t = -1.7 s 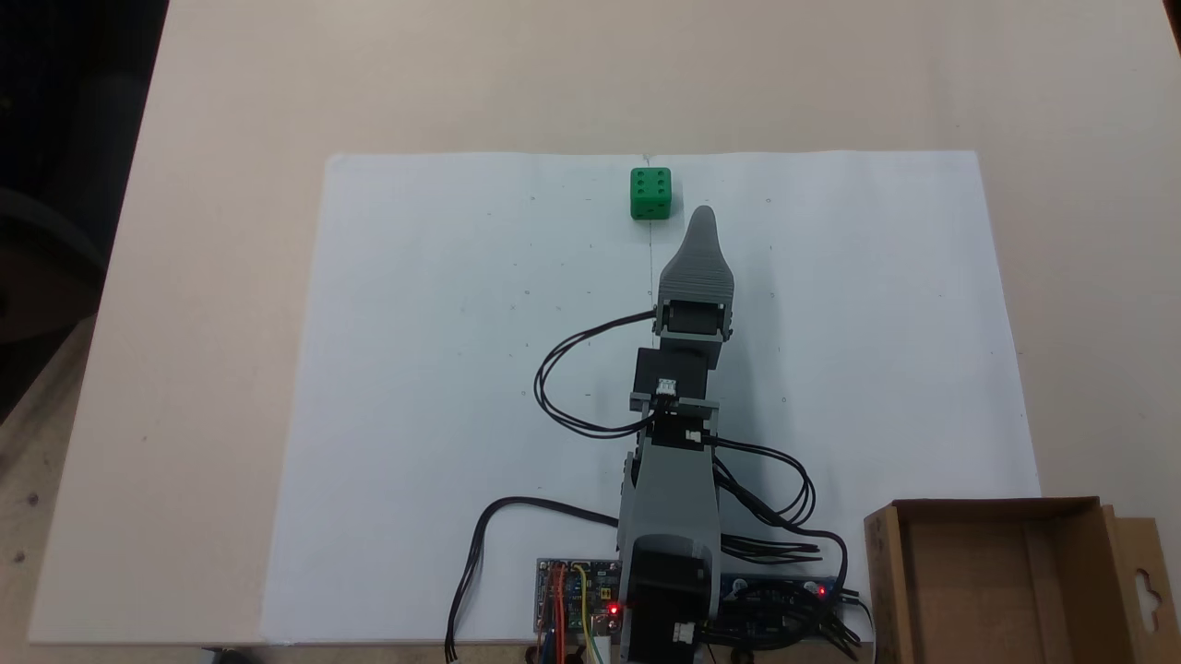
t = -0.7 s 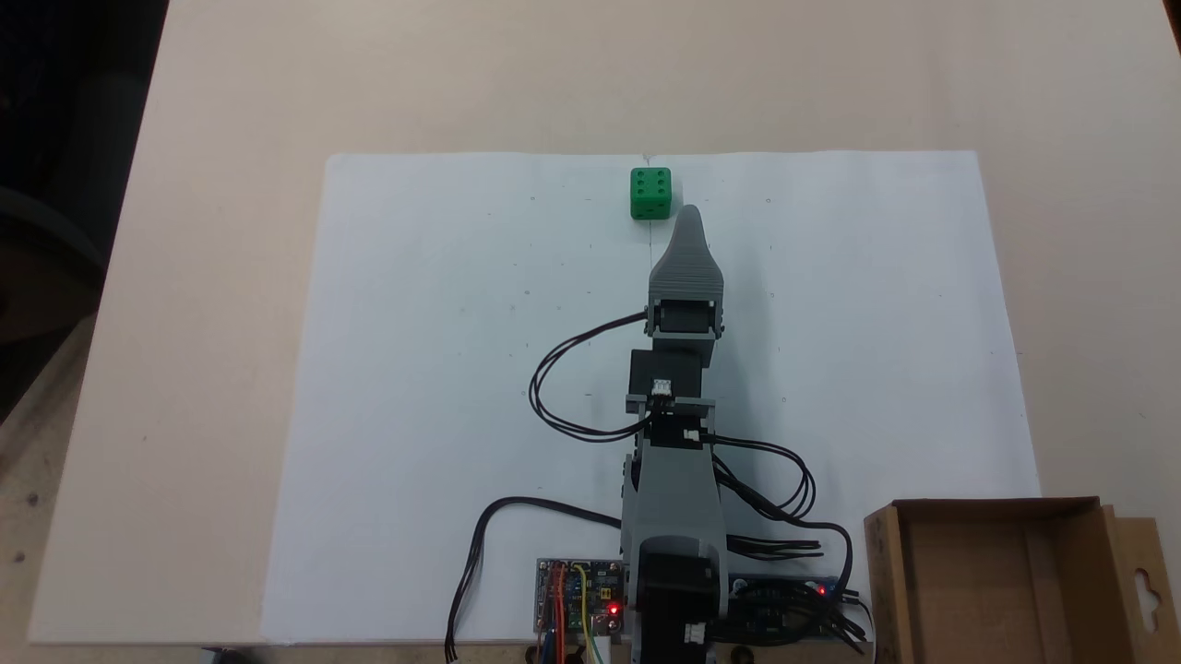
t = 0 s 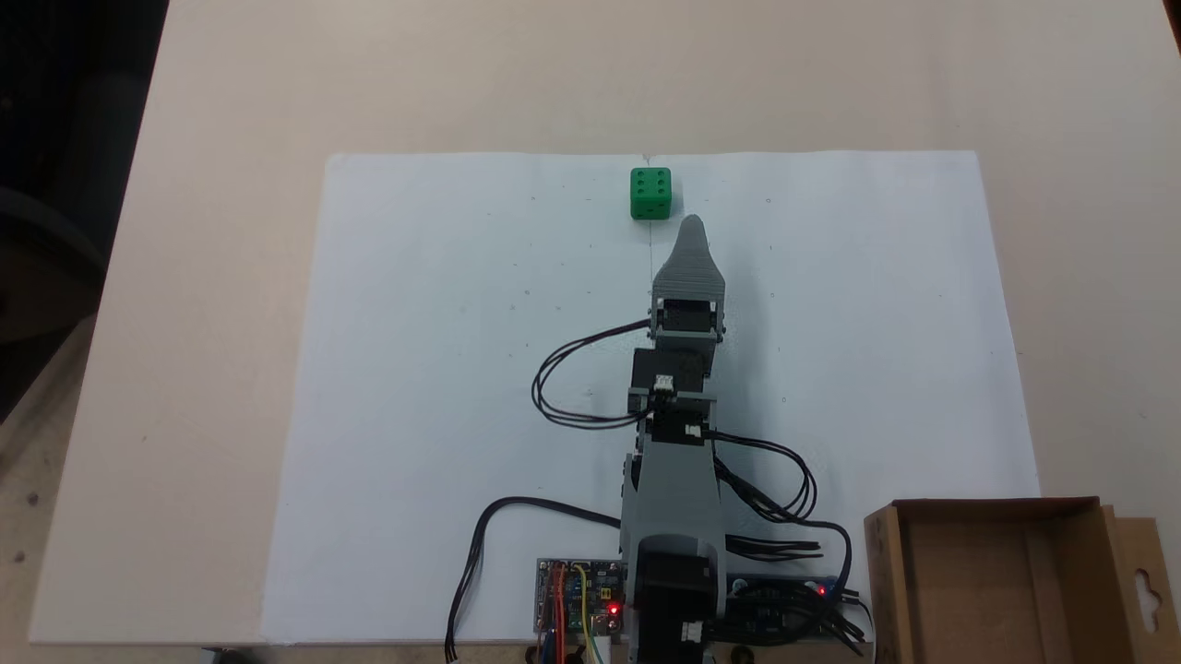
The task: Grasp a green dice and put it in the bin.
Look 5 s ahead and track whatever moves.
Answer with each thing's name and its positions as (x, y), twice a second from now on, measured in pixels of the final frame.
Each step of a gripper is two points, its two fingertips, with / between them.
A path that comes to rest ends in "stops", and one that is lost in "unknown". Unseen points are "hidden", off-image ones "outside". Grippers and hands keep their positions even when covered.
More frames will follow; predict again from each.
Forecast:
gripper: (693, 214)/(686, 246) (692, 161)/(685, 215) (685, 144)/(680, 204) (666, 140)/(661, 193) (640, 125)/(635, 176) (641, 139)/(636, 187) (652, 151)/(646, 197) (653, 155)/(647, 201) (662, 161)/(654, 205) (661, 169)/(654, 208) (658, 172)/(653, 206)

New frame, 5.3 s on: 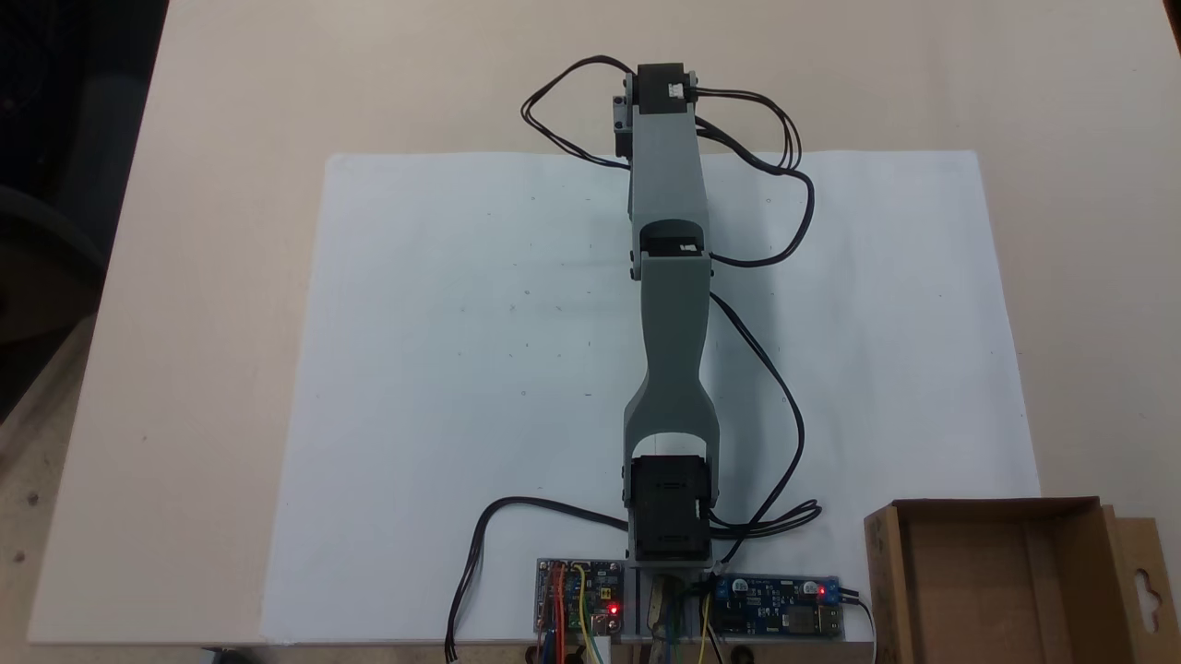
green dice: hidden hidden hidden hidden (1021, 566) (1037, 594) (980, 631) stops
gripper: (657, 179)/(653, 205) (741, 130)/(729, 160) (1009, 208)/(972, 232) (1158, 459)/(1107, 468) (1087, 562)/(1041, 568) (1097, 576)/(1025, 584) (1174, 515)/(1089, 535) (1039, 127)/(982, 189) (754, 171)/(738, 231) (707, 239)/(697, 291) (698, 232)/(692, 273)

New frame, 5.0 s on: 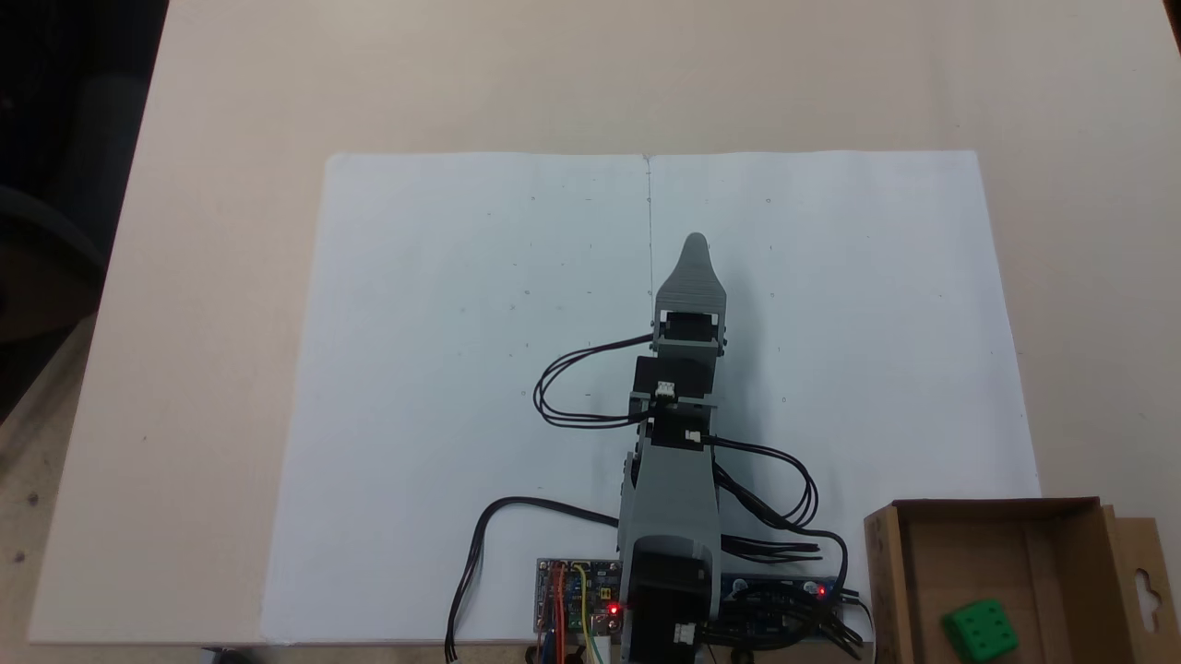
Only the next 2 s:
gripper: (698, 232)/(692, 273) (690, 217)/(685, 246) (688, 214)/(684, 236) stops

